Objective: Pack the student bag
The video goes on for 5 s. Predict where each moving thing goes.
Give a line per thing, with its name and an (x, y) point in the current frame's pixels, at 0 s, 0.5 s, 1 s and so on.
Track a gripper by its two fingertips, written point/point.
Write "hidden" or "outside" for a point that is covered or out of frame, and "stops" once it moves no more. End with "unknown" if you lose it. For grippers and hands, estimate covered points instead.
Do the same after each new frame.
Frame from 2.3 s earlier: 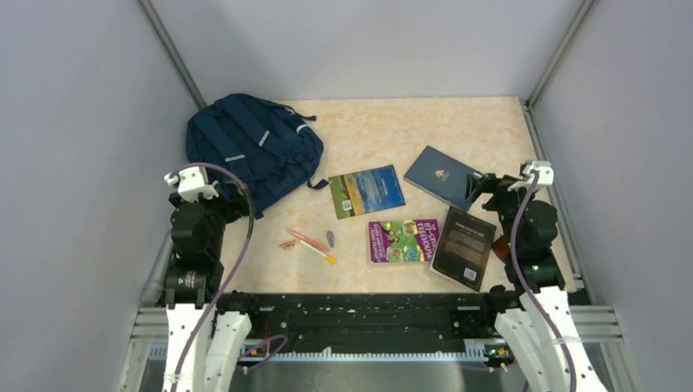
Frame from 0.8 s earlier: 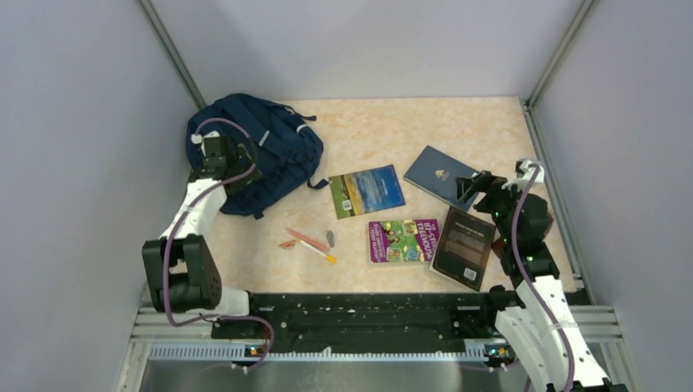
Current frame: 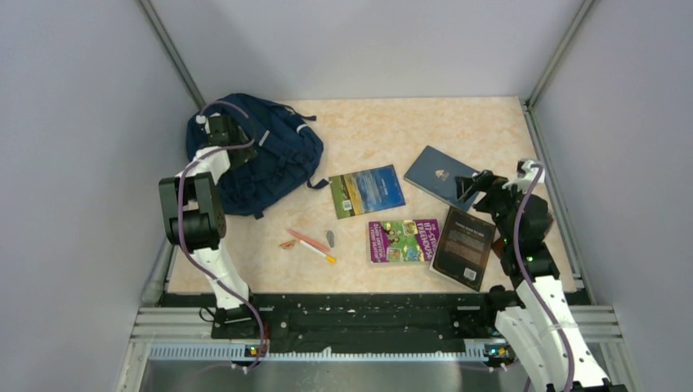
navy backpack: (252, 153) (265, 157) (280, 161) (296, 147) (316, 119) (343, 108) (347, 108) (349, 110) (354, 105) (404, 84) (371, 100)
blue and green landscape book: (367, 191) (367, 191) (374, 194) (384, 199) (384, 201) (383, 204) (383, 205) stops
robot's left gripper: (229, 169)/(250, 157) (242, 160)/(242, 160) (249, 121)/(249, 121) (265, 65)/(265, 65) (324, 38)/(324, 38) (350, 39)/(350, 39) (355, 44)/(355, 44) (362, 53)/(362, 53) (345, 67)/(346, 68) (306, 117)/(333, 121) (299, 148)/(322, 144)
robot's right gripper: (457, 176)/(484, 182) (456, 177)/(483, 182) (445, 181)/(471, 184) (432, 186)/(454, 186) (431, 187)/(453, 185) (433, 155)/(454, 160) (410, 129)/(429, 131) (398, 123)/(414, 121) (401, 108)/(401, 108) (409, 84)/(410, 84) (364, 128)/(365, 127)

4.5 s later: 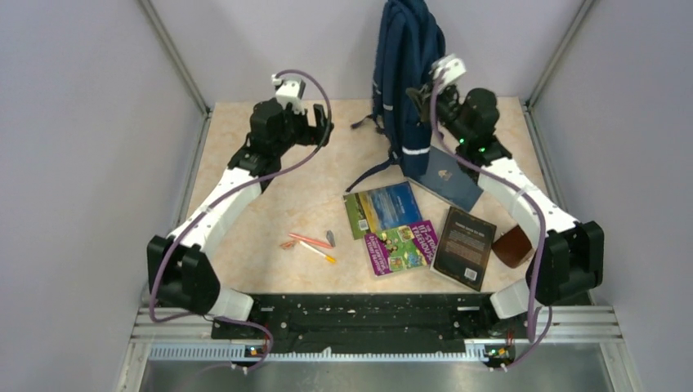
navy backpack: (408, 82) (369, 102) (345, 125) (339, 141) (336, 153) (345, 148) (350, 158) (351, 158) (351, 158) (352, 158) (366, 154)
robot's left gripper: (304, 120)/(331, 124) (299, 149)/(323, 146) (288, 159)/(305, 146) (277, 168)/(291, 153) (265, 187)/(284, 172) (284, 195)/(302, 186) (277, 178)/(299, 171) (266, 173)/(294, 168) (253, 176)/(283, 172) (253, 177)/(283, 174) (270, 177)/(298, 180)
robot's right gripper: (407, 88)/(407, 88) (363, 130)/(363, 129) (347, 161)/(347, 160) (337, 184)/(337, 184) (323, 194)/(324, 193) (339, 182)/(342, 176) (368, 183)/(392, 169) (368, 211)/(386, 201) (368, 211)/(378, 204) (378, 207)/(378, 206) (399, 176)/(399, 176)

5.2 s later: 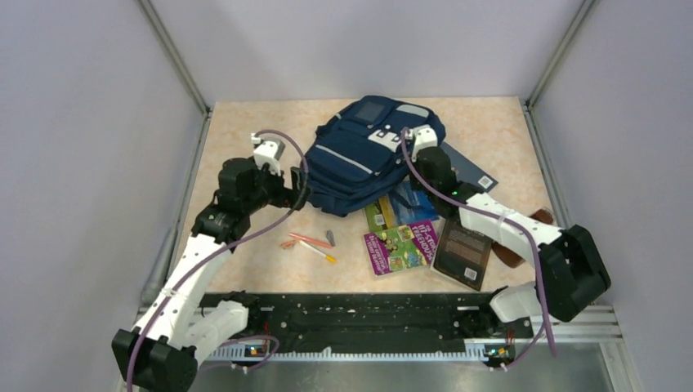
navy backpack: (371, 153) (379, 159) (382, 162) (380, 162) (379, 163) (382, 163) (384, 164) (385, 162) (382, 162) (379, 163) (376, 165)
robot's left gripper: (285, 182)/(311, 189) (312, 191)/(335, 206) (331, 185)/(349, 207) (344, 193)/(358, 217) (353, 200)/(354, 201) (357, 195)/(357, 195) (357, 194)/(357, 194) (362, 192)/(362, 192) (357, 192)/(357, 192) stops
robot's right gripper: (414, 169)/(414, 169) (431, 177)/(431, 177) (429, 181)/(430, 181) (429, 182)/(429, 182) (427, 183)/(427, 183) (426, 192)/(426, 192) (405, 201)/(405, 201) (377, 207)/(377, 207) (396, 201)/(403, 198) (399, 206)/(417, 199) (394, 208)/(409, 203)

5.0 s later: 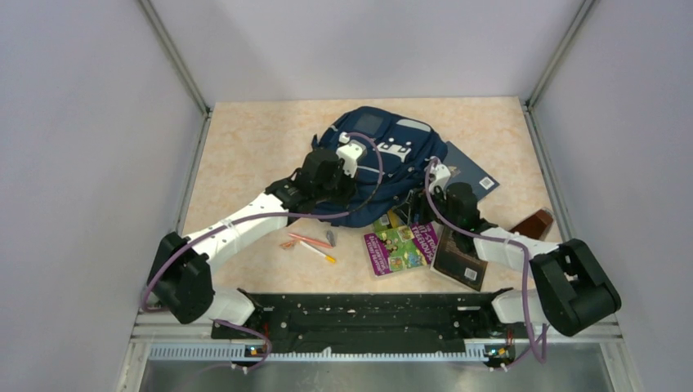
robot's right gripper: (394, 208)/(409, 203) (392, 201)/(400, 198) (394, 202)/(394, 202) (394, 201)/(396, 201) (391, 196)/(394, 194) (387, 199)/(387, 199) (373, 209)/(373, 209) (357, 212)/(357, 212) (350, 214)/(355, 211) (385, 200)/(408, 194) (397, 199)/(421, 185)

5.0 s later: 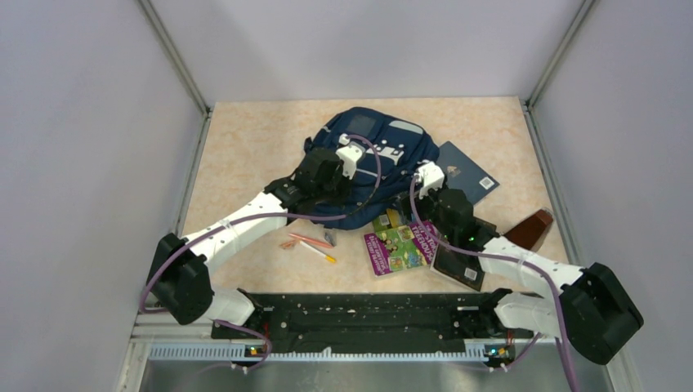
robot's left gripper: (348, 192)/(348, 192) (348, 191)/(348, 191) (345, 190)/(345, 190) (331, 171)/(355, 184) (338, 199)/(366, 204) (342, 206)/(367, 207) (345, 216)/(373, 217) (345, 215)/(364, 215) (345, 219)/(362, 219) (349, 217)/(358, 218) (351, 214)/(351, 214)
robot's right gripper: (398, 199)/(422, 186) (382, 200)/(401, 181) (388, 184)/(388, 184) (384, 186)/(384, 186) stops

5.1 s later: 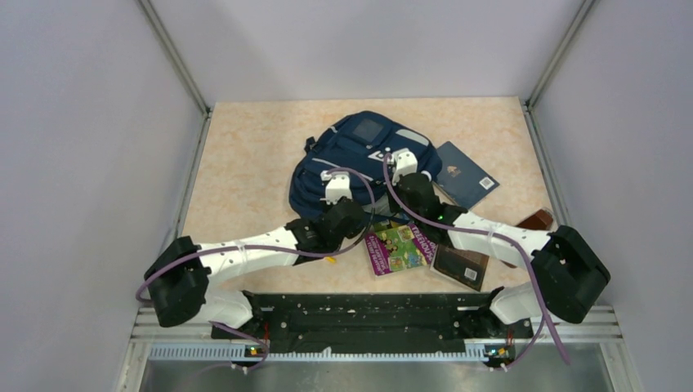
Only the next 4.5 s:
robot's left gripper: (348, 212)/(348, 212) (329, 201)/(329, 201) (312, 195)/(312, 195) (295, 183)/(295, 183) (296, 193)/(296, 193) stops
robot's right gripper: (388, 189)/(388, 189) (395, 183)/(395, 183) (397, 181)/(397, 181) (394, 179)/(394, 179) (381, 195)/(402, 183) (340, 225)/(353, 206) (330, 208)/(341, 195) (321, 211)/(335, 194) (316, 206)/(326, 194) (324, 197)/(324, 197)

